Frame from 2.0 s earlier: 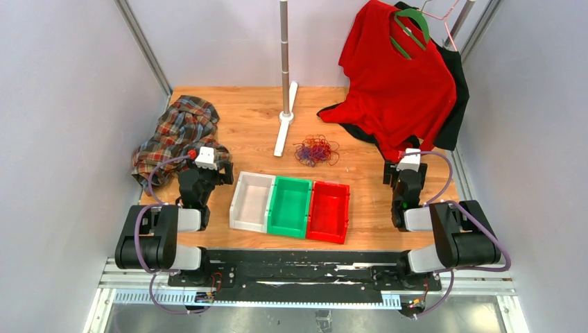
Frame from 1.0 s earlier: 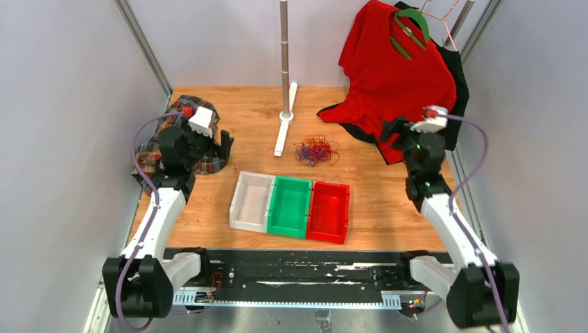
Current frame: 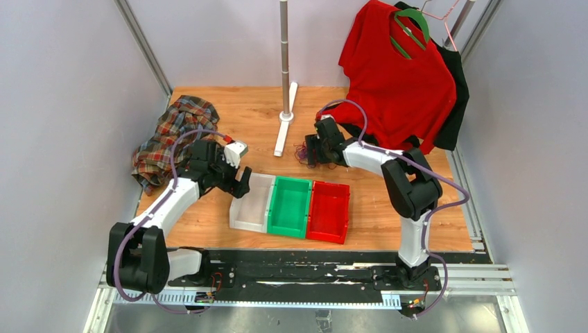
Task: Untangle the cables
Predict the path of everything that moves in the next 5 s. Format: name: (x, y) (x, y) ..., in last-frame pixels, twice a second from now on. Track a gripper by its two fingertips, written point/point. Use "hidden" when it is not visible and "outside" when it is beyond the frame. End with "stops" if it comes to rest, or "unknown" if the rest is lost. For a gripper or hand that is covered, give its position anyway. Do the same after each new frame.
white bin: (252, 201) (254, 201) (269, 192) (281, 177) stops
green bin: (289, 207) (290, 210) (302, 205) (318, 179) (320, 174) stops
red bin: (328, 212) (328, 219) (337, 219) (355, 180) (356, 172) stops
tangled multicoloured cable bundle: (316, 151) (318, 140) (327, 121) (321, 137) (301, 179) (295, 206) (297, 216) (298, 217) (298, 215) (290, 216) (286, 219)
red cable: (318, 150) (319, 139) (327, 119) (322, 134) (302, 177) (296, 205) (299, 213) (300, 214) (300, 213) (291, 214) (287, 217)
robot's left gripper: (231, 178)/(249, 189) (245, 183)/(251, 186) (266, 172)/(269, 173) (269, 160)/(271, 160) (257, 158)/(278, 156) (244, 152)/(265, 161) (274, 184)/(285, 202) (282, 204)/(286, 213) (285, 198)/(285, 198) (274, 194)/(274, 194) (269, 192)/(270, 193)
robot's right gripper: (310, 160)/(327, 157) (326, 148)/(327, 148) (333, 125)/(334, 125) (331, 149)/(332, 148) (309, 197)/(310, 196) (299, 218)/(308, 213) (312, 195)/(319, 193) (319, 194)/(325, 192) (310, 194)/(320, 189) (286, 194)/(299, 183) (277, 198)/(290, 187)

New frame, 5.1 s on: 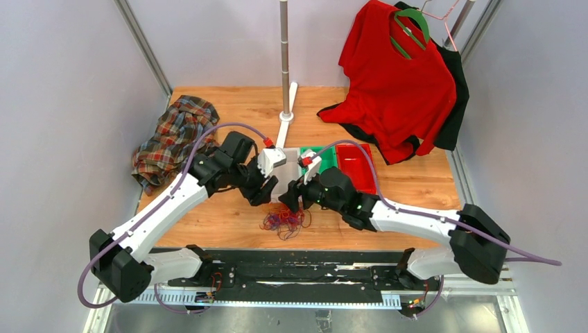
tangled multicoloured cable bundle: (285, 220) (283, 218) (284, 218) (285, 216) (286, 212) (287, 209) (286, 203) (284, 216) (286, 217) (288, 221) (290, 221)
red cable: (287, 218) (284, 216) (285, 216) (286, 213) (287, 209) (287, 203) (282, 184) (272, 162) (259, 145) (243, 129) (246, 132)
robot's left gripper: (262, 187)/(270, 200) (261, 206)/(264, 223) (262, 216)/(262, 232) (264, 211)/(264, 211) (268, 193)/(268, 193) (277, 174)/(277, 174) (269, 130)/(269, 130) (242, 73)/(242, 73) outside outside outside
robot's right gripper: (279, 197)/(292, 186) (284, 204)/(293, 196) (291, 194)/(299, 189) (293, 193)/(300, 189) (283, 197)/(296, 184) (265, 183)/(274, 172) (269, 189)/(274, 184) (279, 203)/(284, 200) (281, 206)/(286, 203) (280, 212)/(287, 207) (286, 215)/(293, 211)

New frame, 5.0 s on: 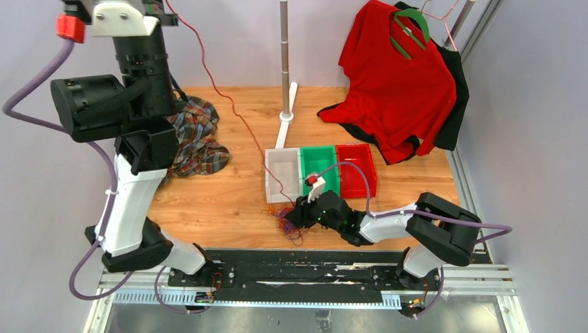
tangled multicoloured cable bundle: (289, 222) (291, 218) (287, 213) (283, 214) (278, 216) (274, 216) (275, 215) (270, 217) (250, 216) (275, 217) (262, 203)
red cable: (243, 127) (271, 184) (273, 205) (268, 211) (264, 213) (262, 212) (262, 209) (260, 207) (250, 209) (268, 207) (259, 197)
robot's left gripper: outside (210, 110)/(212, 111) (241, 167)/(256, 193) (273, 183)/(282, 207) (274, 194)/(277, 209) (274, 196)/(274, 196) (260, 189)/(260, 189) (258, 188)/(258, 188) (260, 181)/(260, 181) (259, 180)/(259, 180) (263, 177)/(263, 177)
robot's right gripper: (286, 215)/(293, 211) (290, 205)/(290, 204) (284, 199)/(285, 198) (278, 197)/(279, 196) (274, 202)/(274, 202) (273, 203)/(273, 203) (268, 199)/(268, 199) (282, 215)/(294, 206) (271, 206)/(282, 193) (261, 197)/(270, 187) (262, 194)/(270, 187)

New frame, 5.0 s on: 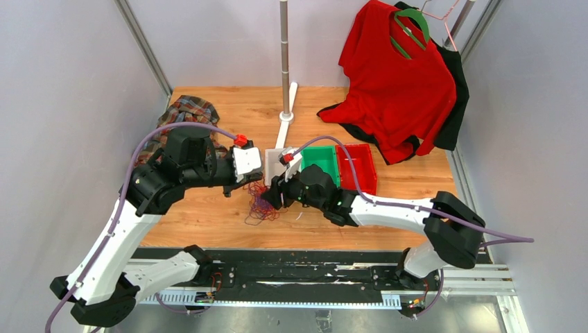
tangled multicoloured cable bundle: (262, 203) (266, 206) (268, 214) stops
red cable: (259, 197) (254, 189) (245, 164) (254, 130) (272, 122) (281, 140) (281, 145) (281, 164) (282, 171) (284, 178) (284, 176)
robot's left gripper: (263, 177)/(263, 177) (258, 167)/(258, 167) (232, 115)/(232, 115) (246, 73)/(246, 73) (265, 67)/(265, 67) (278, 75)/(278, 75) (281, 86)/(281, 86) (283, 130)/(283, 130) (293, 133)/(293, 133) (286, 143)/(286, 143) (284, 164)/(284, 164)
robot's right gripper: (261, 194)/(270, 187) (266, 193)/(271, 189) (272, 209)/(276, 206) (278, 213)/(283, 209) (284, 206)/(297, 197) (294, 194)/(306, 187) (295, 196)/(307, 190) (306, 190)/(317, 187) (311, 187)/(322, 184) (312, 188)/(322, 185) (316, 186)/(325, 184)

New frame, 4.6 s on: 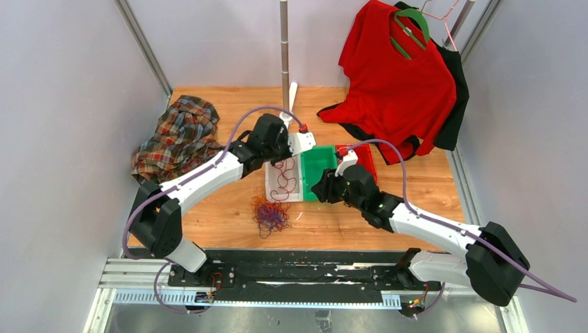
robot's left gripper: (285, 148)/(285, 148) (284, 163)/(284, 163) (289, 132)/(289, 132) (287, 134)/(287, 134) (284, 136)/(284, 136) (286, 149)/(286, 149) (286, 160)/(286, 160) (281, 159)/(287, 165) (262, 130)/(279, 146) (242, 156)/(259, 172) (239, 158)/(255, 175)
robot's right gripper: (313, 187)/(322, 185) (317, 186)/(325, 185) (310, 183)/(320, 180) (286, 179)/(289, 178) (275, 184)/(275, 183) (287, 184)/(288, 184) (295, 170)/(297, 169) (309, 173)/(317, 171) (285, 185)/(297, 179) (282, 191)/(290, 187) (284, 176)/(284, 176)

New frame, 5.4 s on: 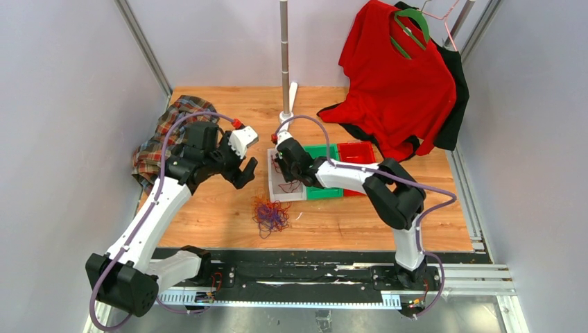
tangled multicoloured cable bundle: (271, 215) (271, 215) (271, 215) (271, 215) (271, 215) (268, 214) (261, 211) (255, 206) (255, 210) (257, 208) (261, 210)
robot's left gripper: (239, 159)/(254, 176) (236, 166)/(250, 184) (234, 170)/(247, 187) (244, 185)/(252, 197) (252, 193)/(256, 200) (251, 191)/(251, 191) (246, 181)/(246, 181) (244, 175)/(244, 175) (246, 175)/(246, 175) (248, 163)/(248, 163) (235, 126)/(235, 126)
robot's right gripper: (285, 171)/(285, 171) (282, 171)/(291, 165) (278, 154)/(289, 147) (298, 171)/(313, 163) (304, 177)/(319, 170) (303, 175)/(314, 170) (309, 179)/(324, 174) (267, 185)/(283, 173) (245, 184)/(260, 171) (243, 182)/(255, 173) (255, 196)/(266, 189)

